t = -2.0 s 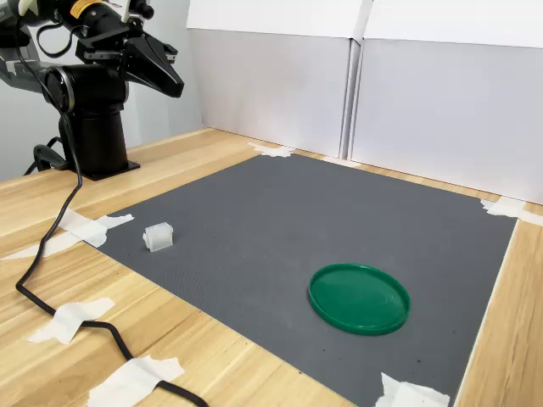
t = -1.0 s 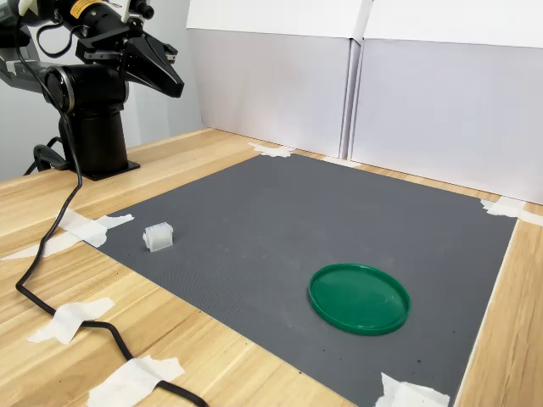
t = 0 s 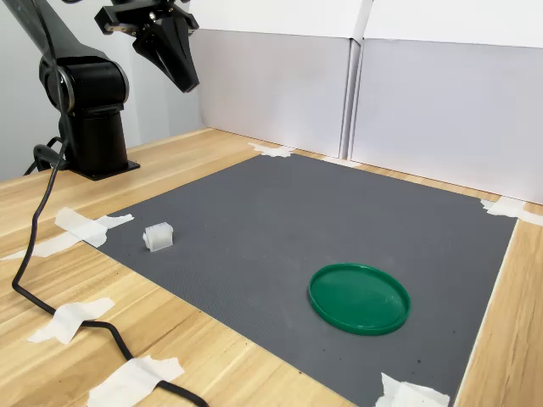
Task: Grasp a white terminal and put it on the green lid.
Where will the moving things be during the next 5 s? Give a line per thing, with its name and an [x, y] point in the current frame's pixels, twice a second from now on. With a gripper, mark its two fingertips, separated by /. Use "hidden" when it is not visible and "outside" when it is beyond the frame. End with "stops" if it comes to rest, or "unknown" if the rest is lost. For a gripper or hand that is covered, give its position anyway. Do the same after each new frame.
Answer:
white plastic terminal: [158, 237] [158, 237] [158, 237] [158, 237] [158, 237] [158, 237] [158, 237] [158, 237] [158, 237] [162, 225] [217, 142]
black robot gripper: [189, 88]/[193, 87] [165, 84]/[171, 82] [120, 102]/[160, 94] [101, 114]/[150, 105] [114, 153]/[165, 133] [133, 197]/[177, 176] [136, 230]/[179, 206] [140, 247]/[180, 222] [143, 255]/[181, 229] [151, 241]/[176, 226] [210, 159]/[225, 148]

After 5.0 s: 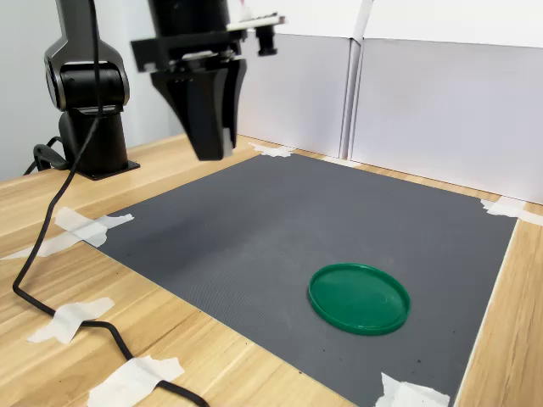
white plastic terminal: [217, 142] hidden hidden hidden [350, 277] stops
black robot gripper: [210, 159]/[225, 148] [315, 191]/[319, 175] [351, 254]/[350, 234] [356, 279]/[350, 258] [357, 293]/[347, 270] [382, 150]/[375, 140] [309, 5]/[311, 3] [240, 23]/[243, 21] [196, 65]/[200, 63] [181, 84]/[184, 82] [178, 82]/[182, 80]

